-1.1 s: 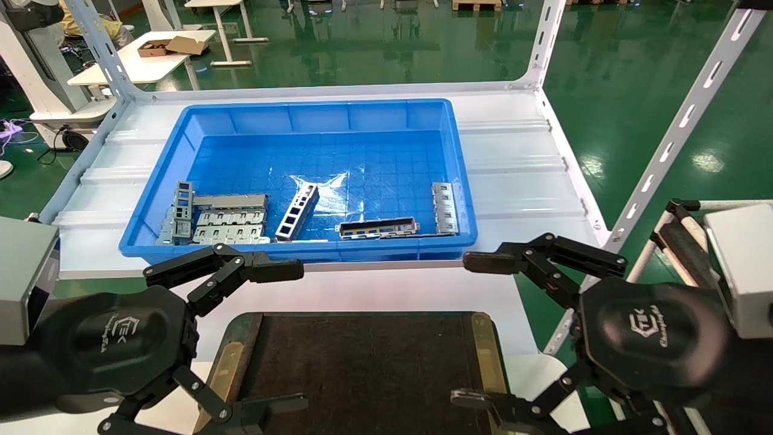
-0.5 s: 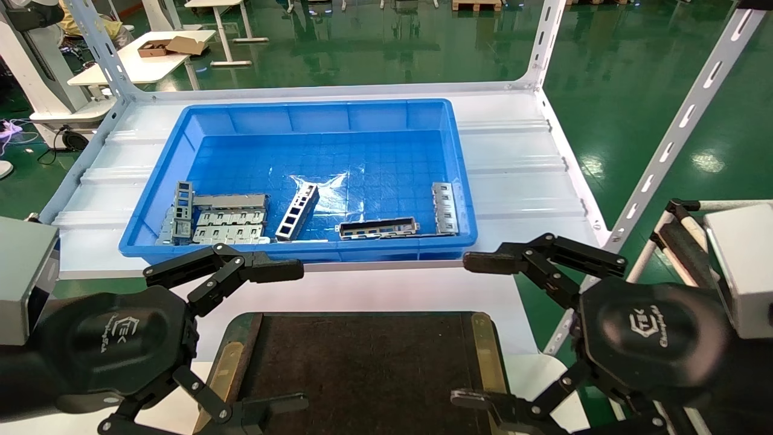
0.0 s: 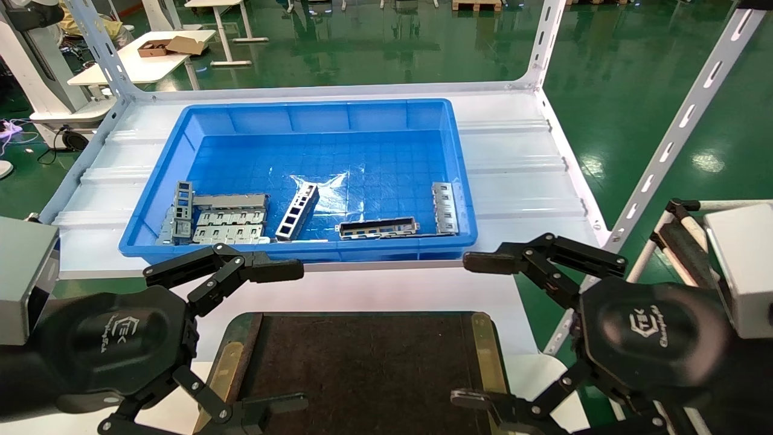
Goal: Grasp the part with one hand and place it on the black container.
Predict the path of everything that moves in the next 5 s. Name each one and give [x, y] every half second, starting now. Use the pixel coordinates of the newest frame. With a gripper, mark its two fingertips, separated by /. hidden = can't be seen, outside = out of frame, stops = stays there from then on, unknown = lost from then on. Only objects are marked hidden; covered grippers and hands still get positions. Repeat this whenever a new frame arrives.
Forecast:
perforated metal bracket: [297, 213] [297, 213] [297, 213] [297, 213] [297, 213] [297, 213] [298, 212] [301, 212] [303, 211] [316, 199] [329, 187]
robot's left gripper: [259, 386]/[265, 275] [282, 342]/[278, 250] [329, 243]/[306, 189] [341, 179]/[309, 145] [339, 171]/[306, 145] [325, 186]/[293, 164] [317, 201]/[285, 179] [318, 210]/[289, 190] [319, 209]/[298, 195] [316, 202]/[307, 196] [331, 178]/[324, 173]
robot's right gripper: [469, 379]/[475, 275] [469, 379]/[475, 275] [469, 379]/[475, 275] [469, 379]/[475, 275] [469, 379]/[475, 275] [469, 379]/[475, 275] [469, 379]/[475, 275] [466, 375]/[472, 277] [457, 357]/[462, 288] [451, 333]/[454, 307] [451, 323]/[451, 317]

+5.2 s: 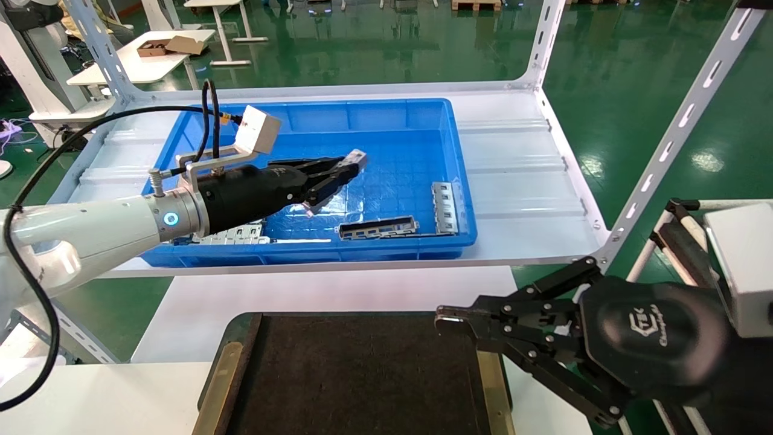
perforated metal bracket: [335, 182] [373, 241] [392, 354] [371, 370] [365, 366] [362, 362] [359, 362] [360, 366] stops
robot's left gripper: [344, 166]/[337, 162] [388, 214]/[382, 208] [399, 334]/[394, 327] [378, 353]/[370, 350] [369, 351]/[362, 350] [361, 347]/[354, 348] [358, 349]/[350, 349] [359, 352]/[351, 353] [363, 347]/[353, 349] [381, 342]/[360, 341] [393, 376]/[361, 366]
robot's right gripper: [451, 322]/[451, 317] [451, 322]/[451, 317] [451, 322]/[451, 317] [451, 322]/[451, 317] [451, 322]/[451, 317] [451, 322]/[451, 317] [451, 322]/[451, 317] [451, 322]/[451, 317] [451, 328]/[452, 312] [454, 349]/[459, 294] [464, 371]/[470, 279]

